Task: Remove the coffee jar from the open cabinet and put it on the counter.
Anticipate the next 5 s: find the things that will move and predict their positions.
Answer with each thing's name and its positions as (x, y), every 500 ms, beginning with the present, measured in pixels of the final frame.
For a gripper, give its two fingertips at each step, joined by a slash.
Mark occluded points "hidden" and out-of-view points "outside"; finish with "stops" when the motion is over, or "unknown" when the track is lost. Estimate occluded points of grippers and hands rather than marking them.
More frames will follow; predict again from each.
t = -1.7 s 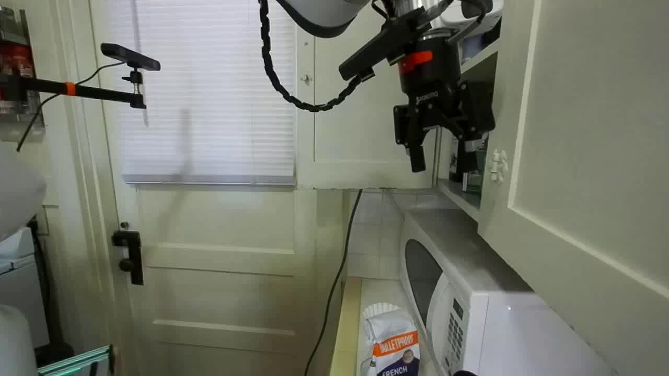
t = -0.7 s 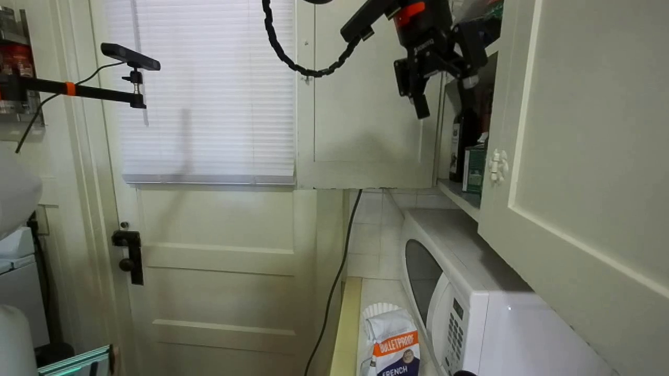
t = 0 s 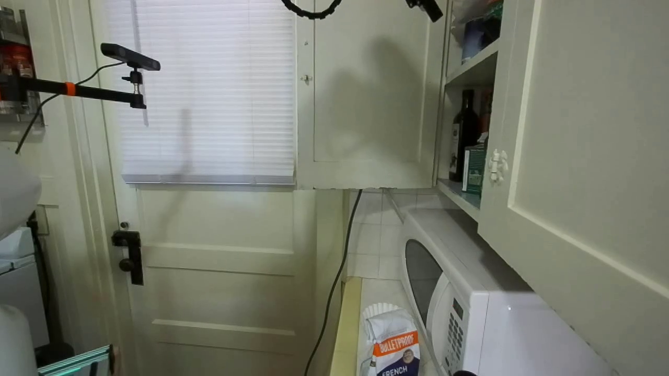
gripper: outside/(440, 21) outside outside outside outside outside outside outside outside outside outside

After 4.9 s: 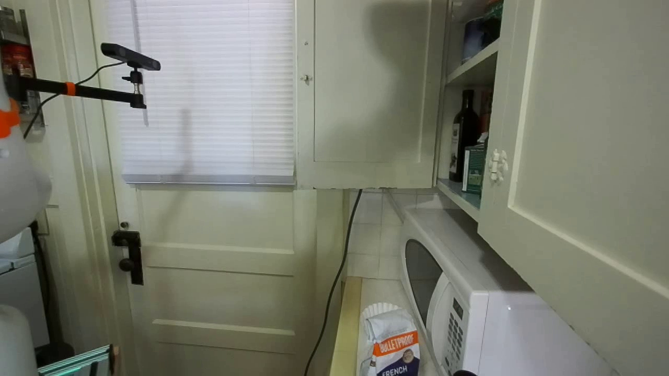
coffee jar with green lid: hidden hidden hidden hidden hidden (389, 2) (388, 13) (384, 36) (368, 105) (354, 161) (351, 170)
gripper: outside outside outside outside outside outside outside/(374, 1) (399, 31)/(370, 31) (373, 127)/(349, 119) (366, 159)/(343, 149) (358, 177)/(336, 166)

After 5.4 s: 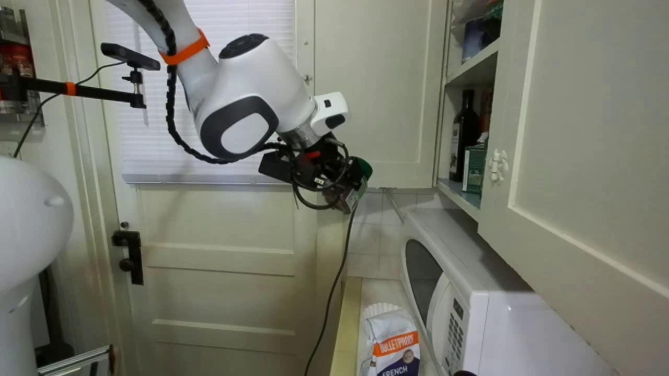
coffee jar with green lid: (347, 185) (349, 191) (351, 196) (355, 212) (355, 231) (356, 252) (356, 273) (359, 287) (365, 293) (369, 297) (370, 298)
Bulletproof coffee bag: (393, 353) (393, 353) (393, 353) (393, 353) (393, 353) (393, 353) (393, 353) (395, 351) (400, 346) stops
gripper: (356, 186)/(334, 180) (357, 192)/(336, 187) (358, 195)/(336, 189) (362, 214)/(341, 206) (359, 234)/(338, 223) (364, 252)/(342, 241) (364, 276)/(342, 265) (376, 298)/(353, 287) (381, 299)/(360, 290) (380, 301)/(360, 291) (383, 292)/(356, 280)

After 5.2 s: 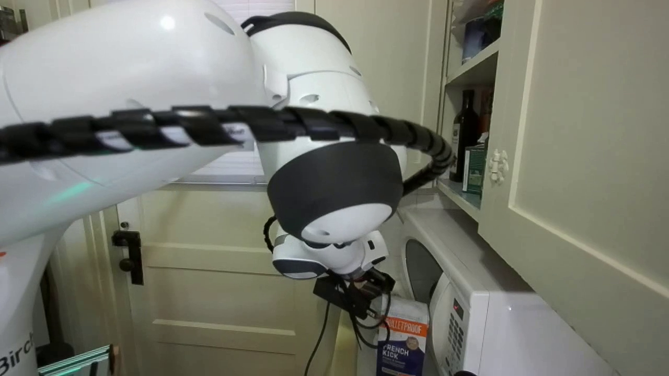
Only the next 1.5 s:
gripper: (384, 287)/(356, 275) (382, 296)/(354, 283) (351, 290)/(323, 277) (348, 291)/(319, 278)

